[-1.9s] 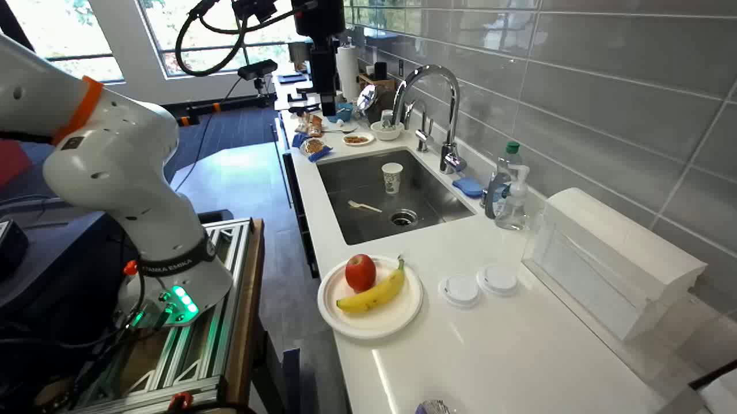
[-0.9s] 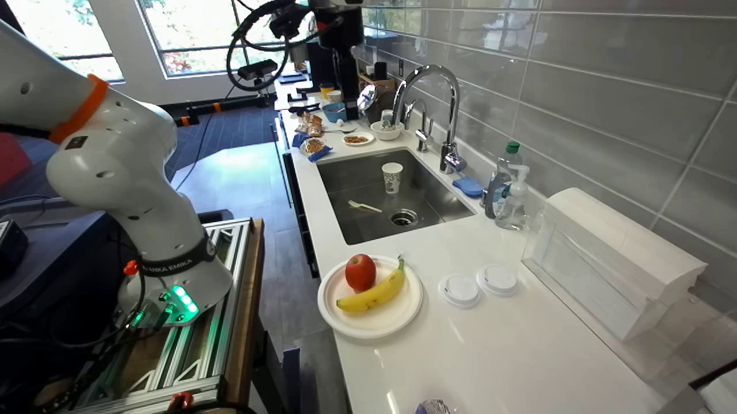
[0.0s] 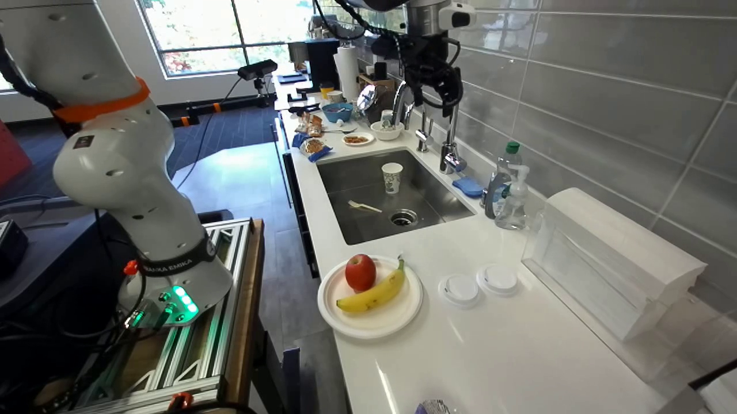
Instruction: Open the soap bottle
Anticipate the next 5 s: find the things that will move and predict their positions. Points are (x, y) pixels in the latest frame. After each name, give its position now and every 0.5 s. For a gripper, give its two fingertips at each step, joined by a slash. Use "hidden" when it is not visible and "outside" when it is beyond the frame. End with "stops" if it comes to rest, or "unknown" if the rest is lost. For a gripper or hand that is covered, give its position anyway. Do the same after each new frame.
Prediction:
gripper: (447, 116)/(420, 106) (486, 125)/(457, 116) (493, 127)/(464, 118) (505, 143)/(478, 135) (520, 144)/(499, 131) (513, 141)/(503, 119) (497, 144)/(499, 113) (503, 140)/(511, 105) (502, 147)/(510, 113) (507, 150)/(513, 121) (506, 149)/(510, 129)

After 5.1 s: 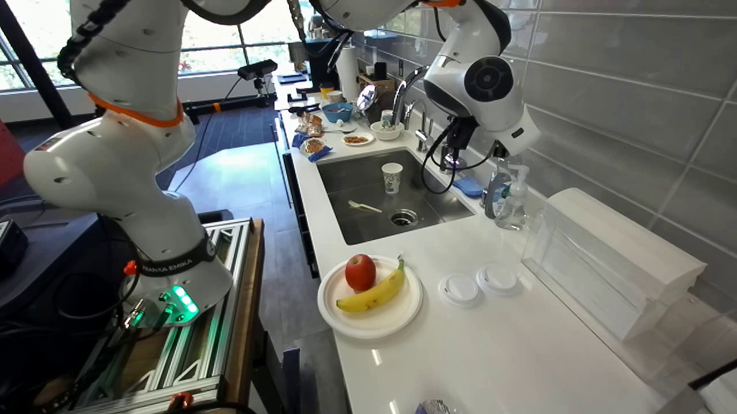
gripper: (506, 148)/(510, 130) (509, 145)/(510, 135) (512, 146)/(513, 137) (513, 146)/(513, 143) (512, 144)/(512, 143) (508, 141)/(508, 141) (511, 141)/(511, 140) (517, 136)/(517, 135) (529, 134)/(534, 114) (514, 141)/(535, 108) (507, 146)/(528, 113)

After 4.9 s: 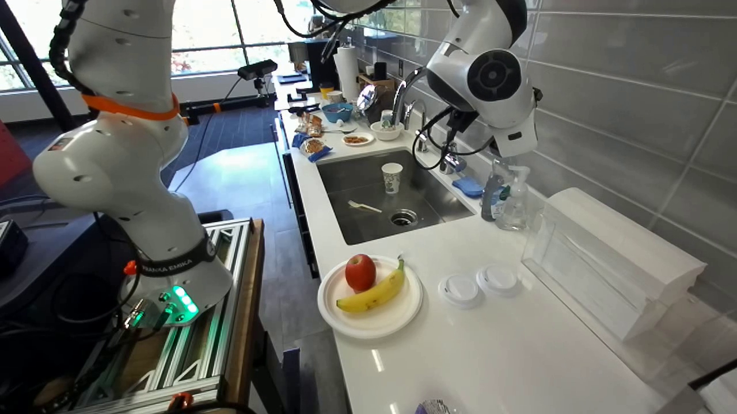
gripper: (507, 147)/(528, 114) (499, 149)/(518, 117) (495, 146)/(505, 125) (498, 146)/(503, 132) (500, 152)/(505, 139) (497, 150)/(500, 142) stops

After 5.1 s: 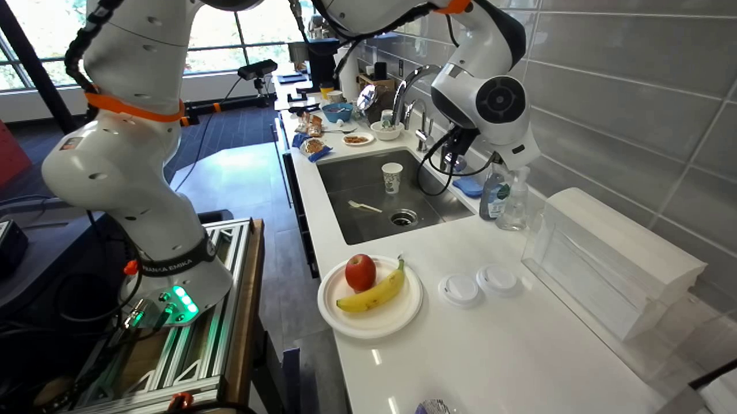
gripper: (504, 145)/(505, 144) (504, 144)/(504, 143) (503, 139)/(503, 139) (504, 135)/(505, 135) (504, 131)/(504, 130) (504, 139)/(504, 138) (501, 145)/(502, 144) (502, 143)/(502, 142) (497, 138)/(501, 131) (494, 131)/(513, 105) (487, 148)/(509, 116)

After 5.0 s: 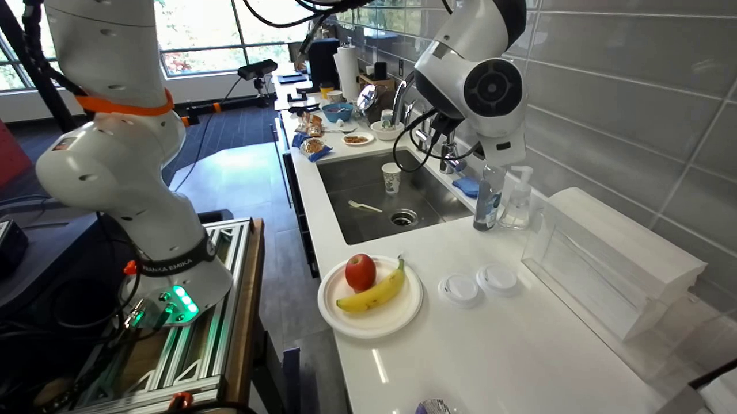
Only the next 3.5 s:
gripper: (487, 148)/(509, 116) (487, 158)/(504, 125) (494, 152)/(503, 128) (499, 144)/(502, 137) (500, 140)/(502, 131) (491, 142)/(500, 114) (459, 156)/(463, 127) (441, 118)/(435, 103)

